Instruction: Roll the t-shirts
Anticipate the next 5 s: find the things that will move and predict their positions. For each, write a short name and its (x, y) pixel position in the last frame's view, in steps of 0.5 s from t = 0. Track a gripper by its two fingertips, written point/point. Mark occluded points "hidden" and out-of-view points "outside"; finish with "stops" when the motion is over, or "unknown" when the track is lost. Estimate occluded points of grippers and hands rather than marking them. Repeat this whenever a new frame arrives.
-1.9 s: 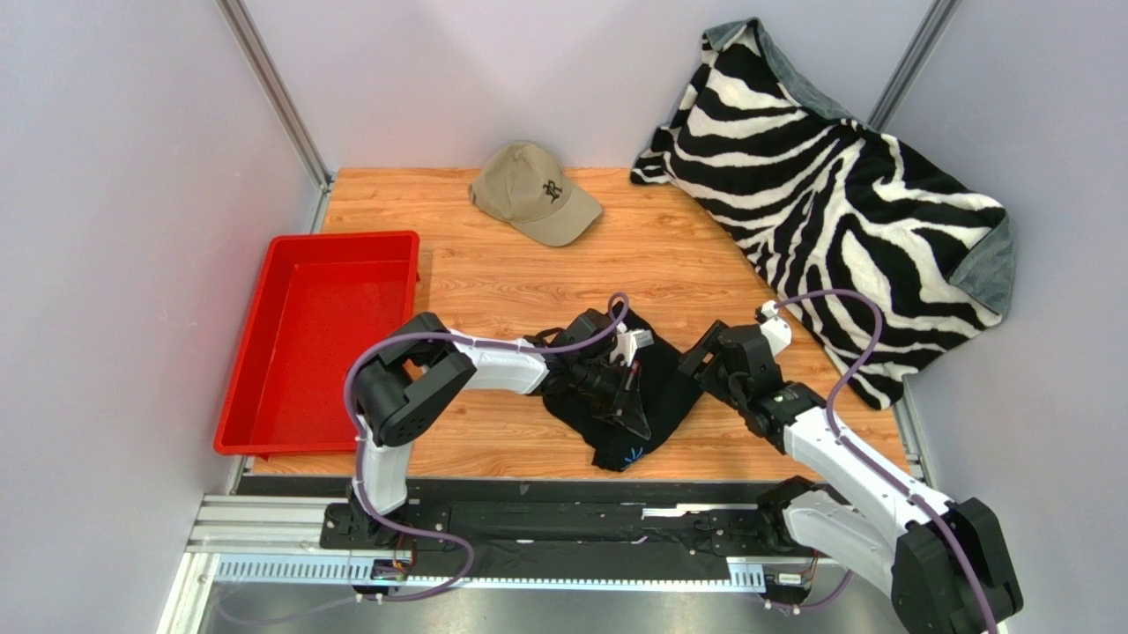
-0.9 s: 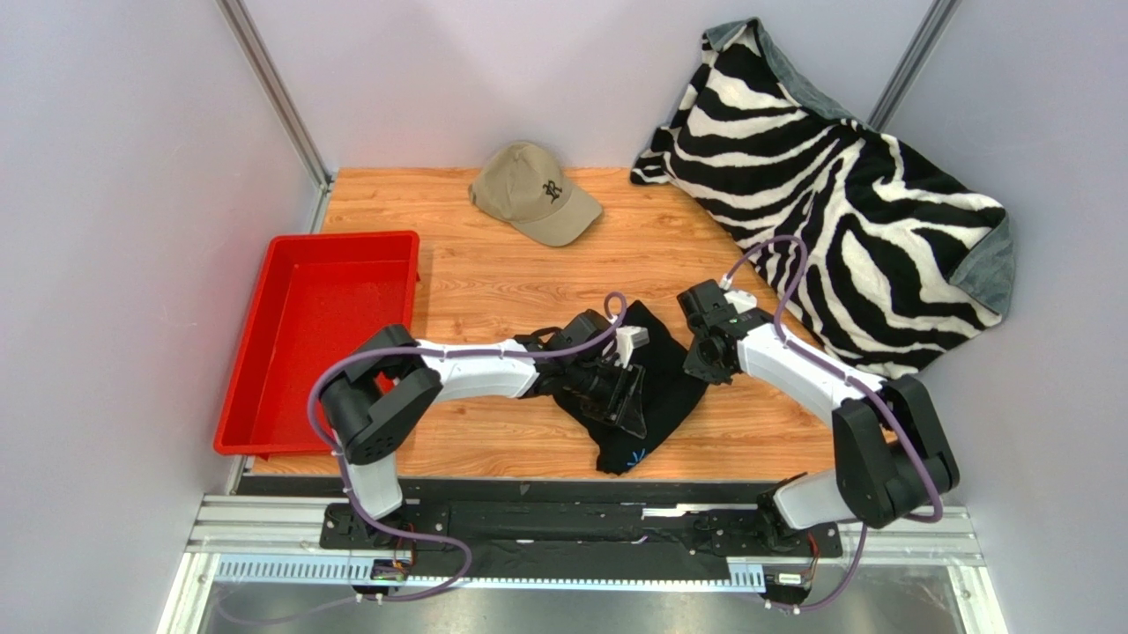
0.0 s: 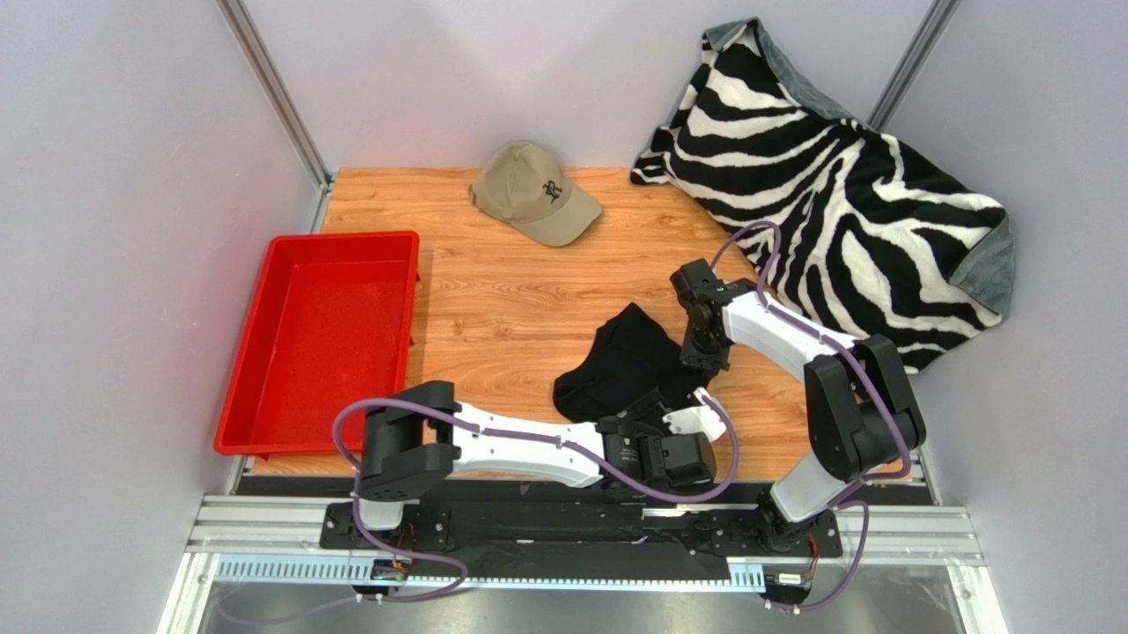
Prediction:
robot's left gripper: (631, 415)/(658, 449) (640, 436)/(642, 438) (641, 443)/(641, 443) (645, 457)/(645, 457) (641, 455)/(641, 455) (626, 439)/(637, 444) (644, 409)/(667, 432) (644, 412)/(661, 431) (640, 419)/(640, 419) (633, 419)/(633, 419) (627, 429)/(627, 429)
robot's right gripper: (695, 375)/(698, 376) (695, 375)/(698, 376) (682, 369)/(715, 380) (688, 374)/(719, 392) (679, 391)/(707, 409) (689, 384)/(694, 387) (689, 379)/(697, 381) (689, 380)/(696, 382) (673, 354)/(711, 368) (676, 352)/(712, 372) (658, 380)/(691, 398)

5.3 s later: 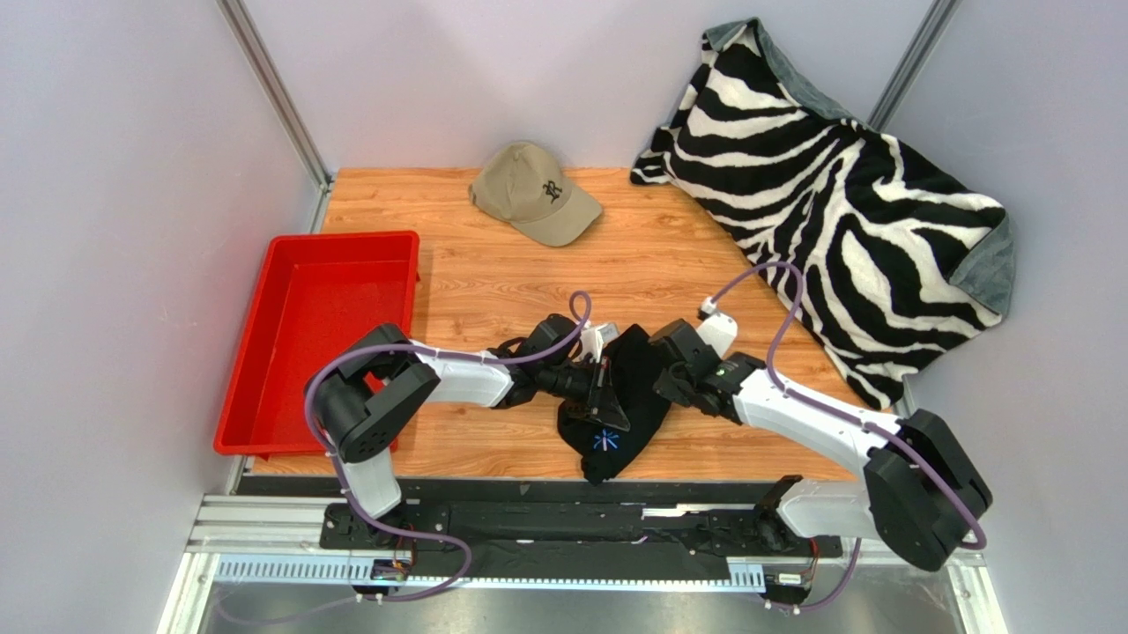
robot's left gripper: (627, 428)/(627, 428) (603, 408)/(616, 413) (616, 421)/(639, 444) (623, 418)/(642, 439) (623, 423)/(623, 423) (622, 424)/(622, 424) (620, 432)/(620, 432) (615, 431)/(619, 431) (602, 417)/(625, 430) (614, 417)/(639, 441) (622, 427)/(622, 427)
robot's right gripper: (664, 383)/(668, 385) (667, 378)/(671, 379) (664, 378)/(669, 379) (663, 379)/(667, 380) (645, 372)/(683, 383) (659, 368)/(695, 382) (655, 375)/(689, 389) (657, 375)/(670, 380) stops

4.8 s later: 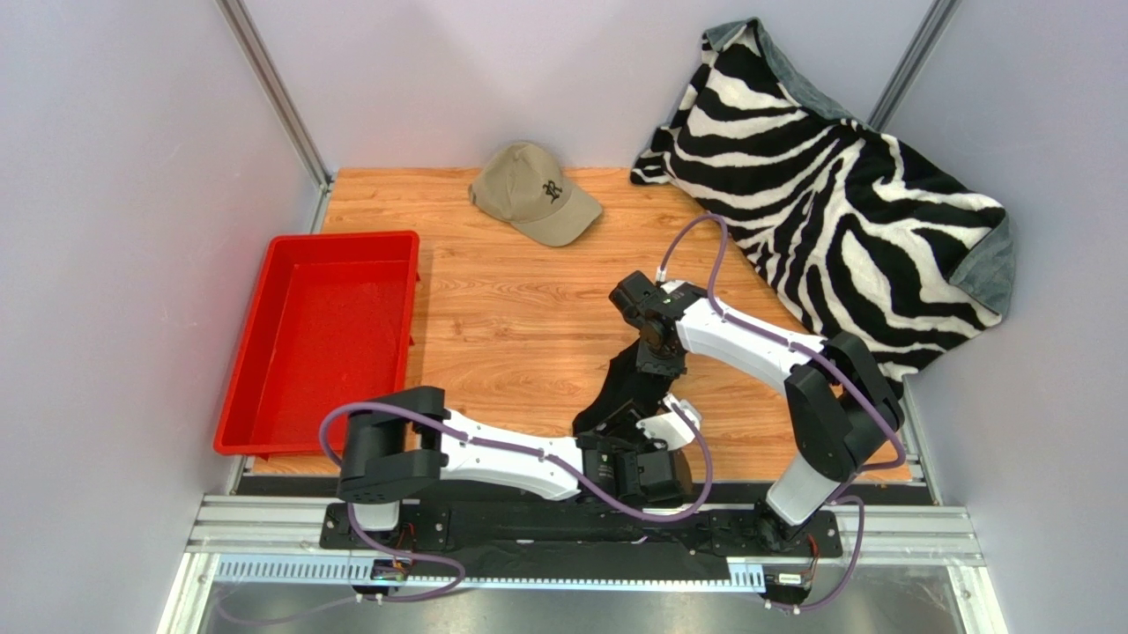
robot's left gripper: (613, 418)/(634, 439) (614, 421)/(614, 421) (615, 426)/(615, 426) (611, 427)/(611, 427) (607, 423)/(607, 423) (584, 403)/(608, 411) (585, 394)/(620, 411) (601, 397)/(630, 410) (588, 379)/(622, 394) (605, 375)/(638, 391) (622, 388)/(638, 394)
robot's right gripper: (656, 374)/(664, 375) (644, 366)/(683, 374) (649, 364)/(687, 376) (639, 365)/(675, 376) (643, 365)/(652, 367) stops

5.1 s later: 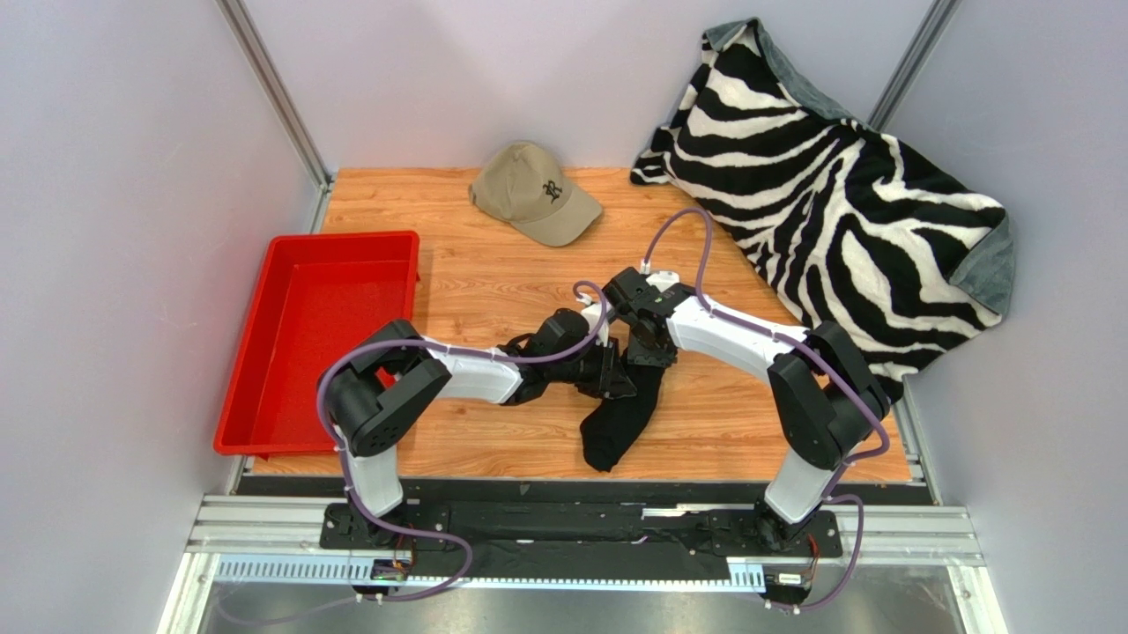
black t-shirt: (624, 402) (622, 402) (610, 386) (586, 330) (459, 227) (378, 243) (348, 259) (338, 254) (338, 264) stops
robot's left gripper: (629, 390)/(632, 391) (629, 391)/(629, 391) (614, 375)/(614, 375) (584, 314)/(584, 314) (457, 216)/(457, 216) (364, 242)/(364, 242) (339, 258)/(339, 258) (326, 252)/(326, 252) (329, 260)/(329, 260) (333, 274)/(335, 258) (330, 278)/(334, 249)
robot's right gripper: (644, 363)/(653, 364) (637, 358)/(677, 362) (684, 295)/(727, 313) (690, 318)/(734, 334) (684, 328)/(726, 344) (667, 323)/(708, 336) (640, 326)/(679, 335) (634, 323)/(672, 331) (626, 322)/(664, 329) stops

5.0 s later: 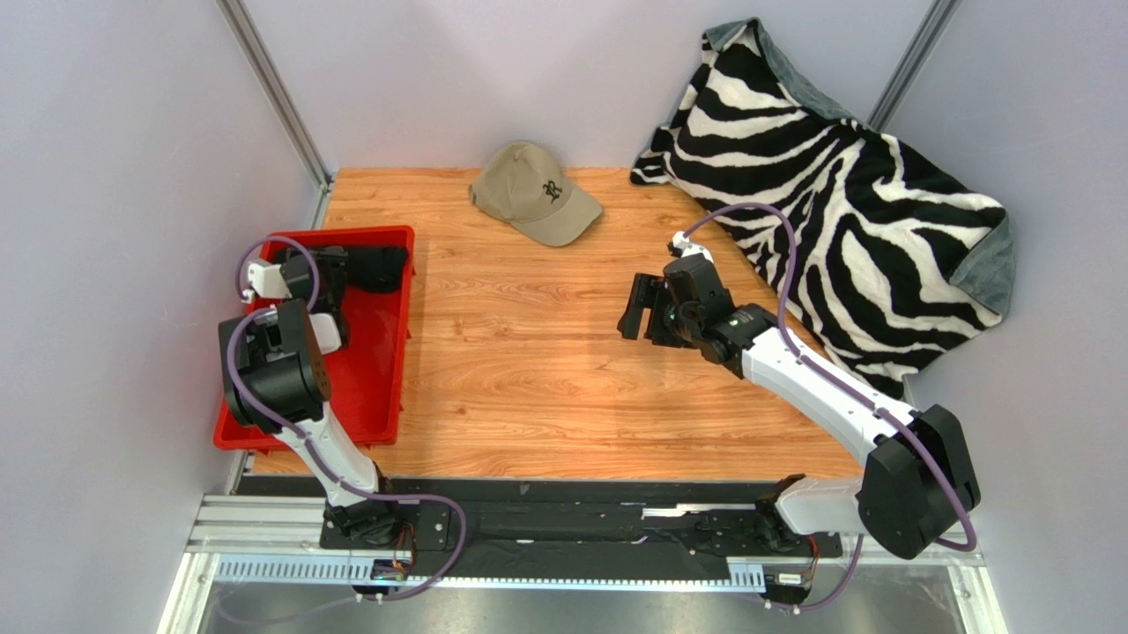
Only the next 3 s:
robot's left gripper: (330, 278)/(334, 250) (334, 284)/(339, 254) (346, 282)/(351, 261) (374, 242)/(376, 236) (393, 260)/(394, 259) (388, 258)/(398, 238) (428, 244)/(459, 224)

